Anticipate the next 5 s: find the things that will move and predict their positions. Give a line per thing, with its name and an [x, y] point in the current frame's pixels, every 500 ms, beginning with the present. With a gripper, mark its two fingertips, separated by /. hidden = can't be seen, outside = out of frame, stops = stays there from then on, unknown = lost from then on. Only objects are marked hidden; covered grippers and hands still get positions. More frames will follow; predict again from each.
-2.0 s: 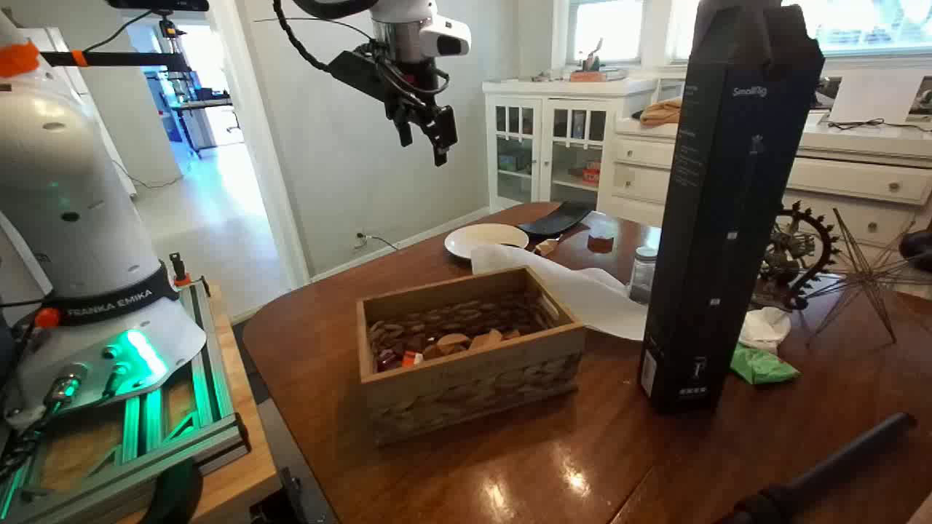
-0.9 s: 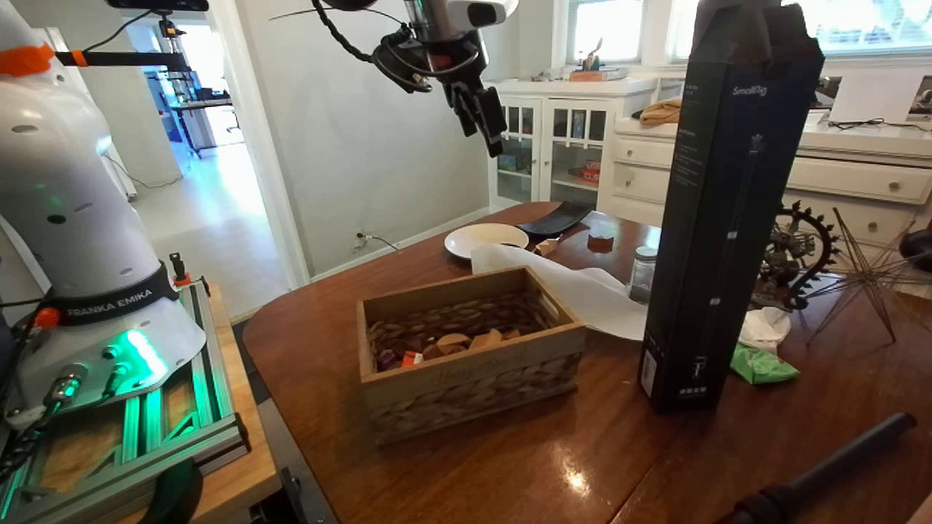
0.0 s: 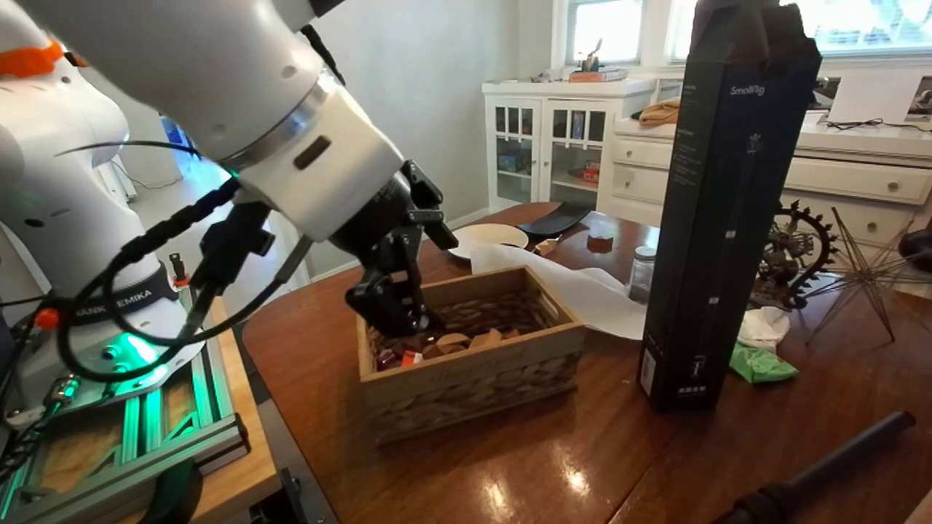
gripper: [437, 324]/[448, 251] [439, 322]/[448, 249] [460, 310]/[460, 243] [501, 302]/[475, 246] [513, 330]/[483, 274] [547, 362]/[528, 300] [600, 413]/[581, 348] [631, 473]/[618, 393] [652, 507]/[649, 424] outside/[671, 436] outside/[669, 465]

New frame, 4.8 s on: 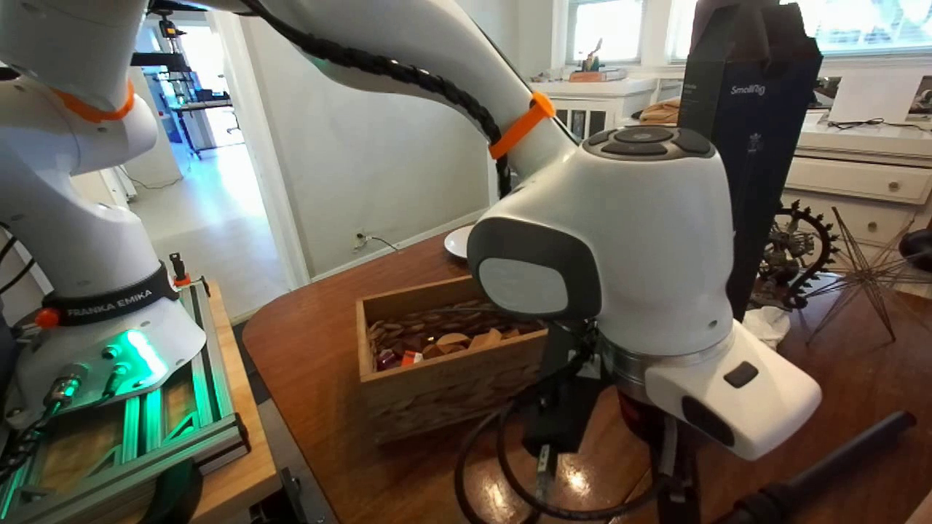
gripper: outside/[670, 460] outside/[679, 463] outside/[671, 479] outside/[659, 487] outside/[624, 495] outside/[585, 476] outside/[546, 456] outside/[540, 453] outside/[570, 484] outside/[601, 514] outside

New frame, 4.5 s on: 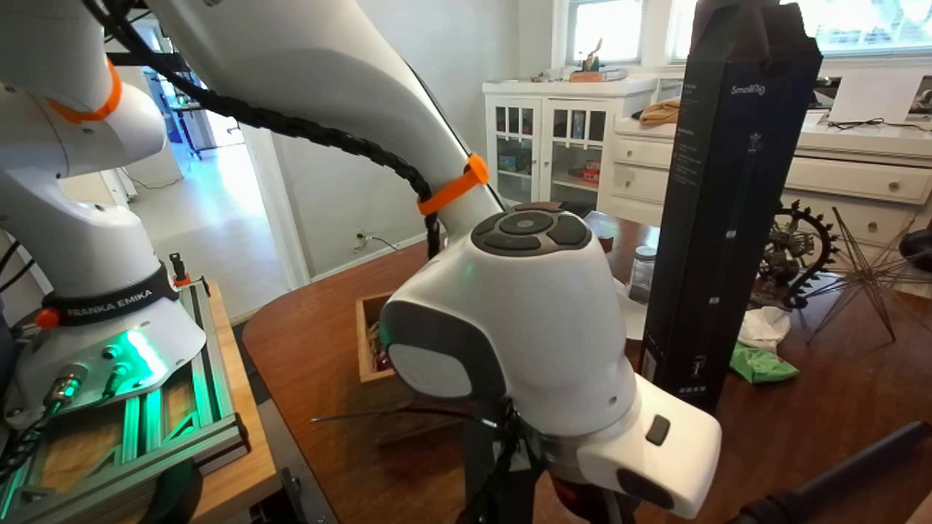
black telescopic pole: [751, 520] [750, 521] [749, 522] [749, 522] [745, 517] [719, 498] [697, 482] [689, 485] [686, 486] [682, 484] [677, 479]
gripper: outside/[603, 515] outside outside outside outside outside/[606, 514] [600, 517]/[589, 493] outside/[572, 496] outside/[540, 487] outside/[503, 492] outside/[489, 508]

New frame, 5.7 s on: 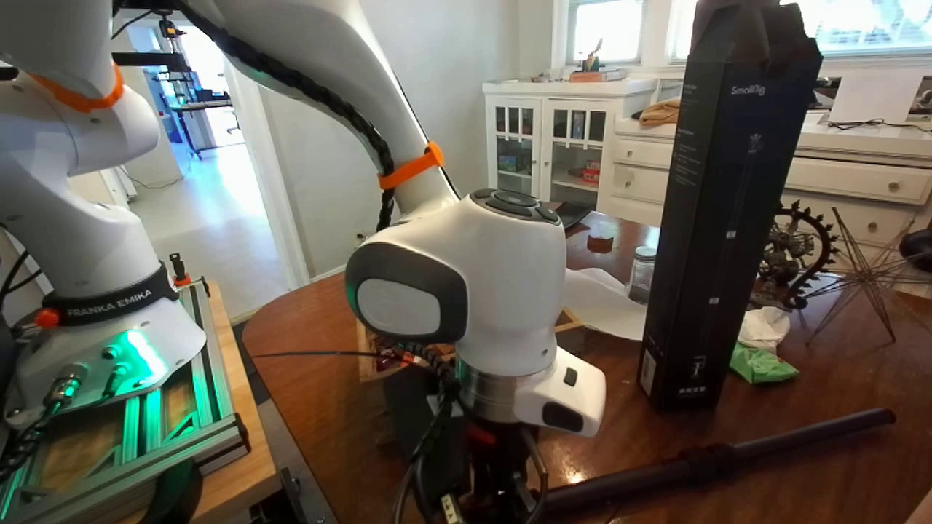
black telescopic pole: [668, 473] [667, 473] [657, 467] [645, 454] [630, 446] [645, 471] [673, 493] [657, 460] [629, 438] stops
tall black cardboard box: [722, 215] [722, 215] [722, 215] [717, 214] [704, 211] stops
green plastic bag: [759, 364] [759, 364] [759, 364] [747, 359] [718, 348] stops
crumpled white paper: [762, 327] [762, 327] [762, 327] [755, 326] [738, 322] stops
gripper: outside/[482, 495] outside/[458, 502] outside/[465, 516] outside/[468, 516] outside/[472, 520] outside outside outside/[481, 511] outside/[458, 513] outside/[487, 498] [576, 514]/[544, 445]

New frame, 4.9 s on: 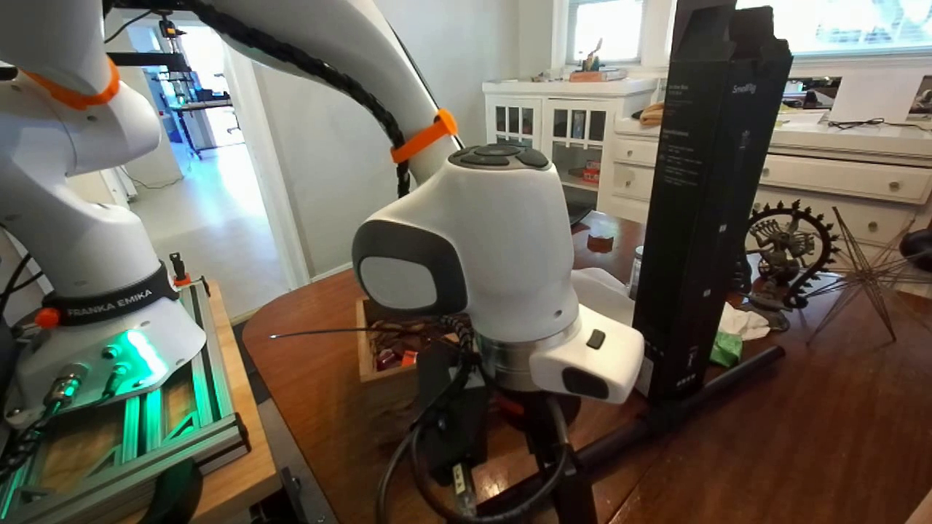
black telescopic pole: [626, 438] [627, 438] [632, 440] [614, 463] [597, 486] [594, 489] [594, 489] [594, 489] [594, 492] [592, 496] [590, 502]
gripper: outside/[537, 455] [571, 488]/[554, 451] [565, 486]/[554, 464] outside/[533, 503] outside/[510, 520] [619, 502]/[576, 435] [628, 476]/[587, 416] [632, 494]/[592, 438] [620, 496]/[601, 471] [599, 521]/[579, 497] outside

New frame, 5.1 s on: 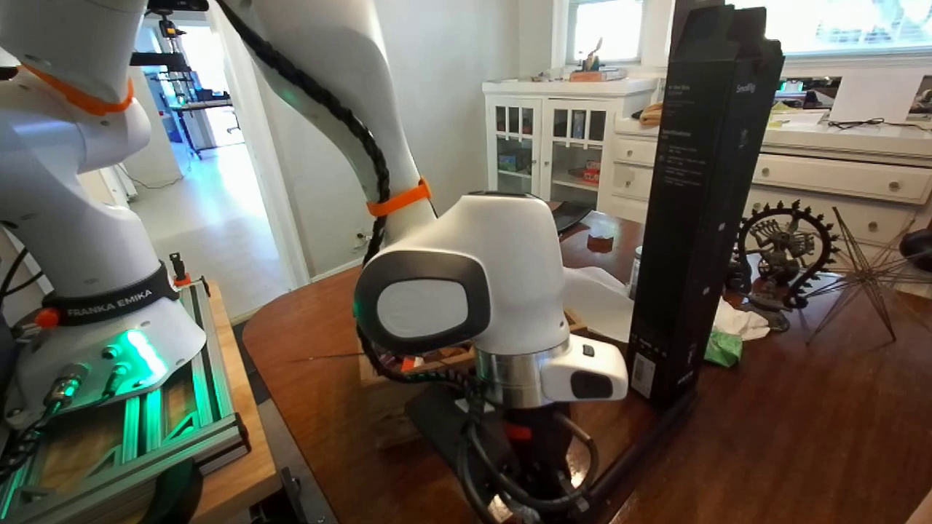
black telescopic pole: [590, 504] [590, 504] [590, 504] [590, 504] [588, 504] [553, 508] [550, 513] [568, 517] [594, 523] stops
gripper: outside outside outside/[570, 470] [624, 482]/[580, 434] [624, 490]/[603, 468] [609, 499]/[597, 485] [590, 519]/[577, 504] outside/[563, 494] [628, 518]/[579, 464] [657, 523]/[608, 463] [686, 510]/[645, 460]

